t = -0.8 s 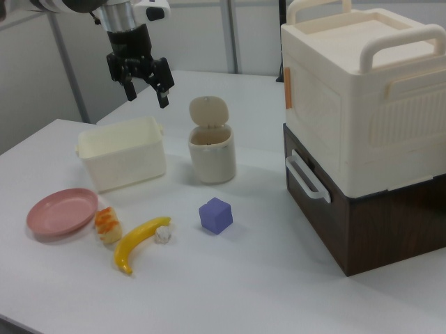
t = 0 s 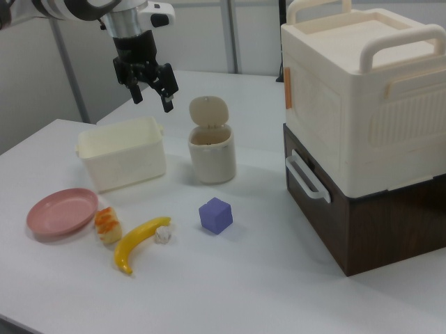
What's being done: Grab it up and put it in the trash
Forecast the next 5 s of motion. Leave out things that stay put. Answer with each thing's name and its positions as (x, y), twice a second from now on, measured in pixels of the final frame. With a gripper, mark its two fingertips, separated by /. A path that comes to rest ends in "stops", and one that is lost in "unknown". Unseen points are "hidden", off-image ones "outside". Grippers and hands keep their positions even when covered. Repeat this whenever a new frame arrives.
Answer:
crumpled white paper ball: (163, 235) (163, 235) (163, 235) (163, 235) (163, 235) (163, 235) (163, 235) (163, 235) (163, 235) (165, 236) (174, 192)
gripper: (168, 110)/(140, 103) (170, 111)/(142, 105) (170, 112)/(142, 105) (168, 119)/(139, 112) (165, 128)/(137, 122) (163, 184)/(141, 179) (183, 229)/(158, 218) (174, 225)/(149, 217) (181, 233)/(159, 225) (179, 237)/(159, 231) (174, 228)/(167, 226)

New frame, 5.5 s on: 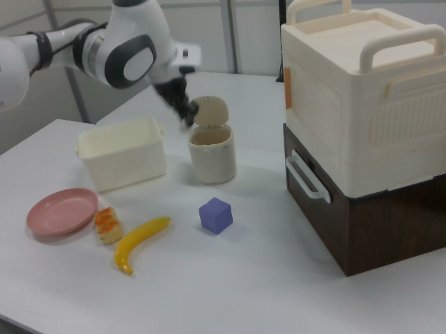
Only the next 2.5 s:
gripper: (193, 121)/(188, 117) (211, 121)/(208, 116) (210, 133)/(207, 129) (207, 139)/(196, 127) (180, 132)/(154, 125) (177, 120)/(149, 111)

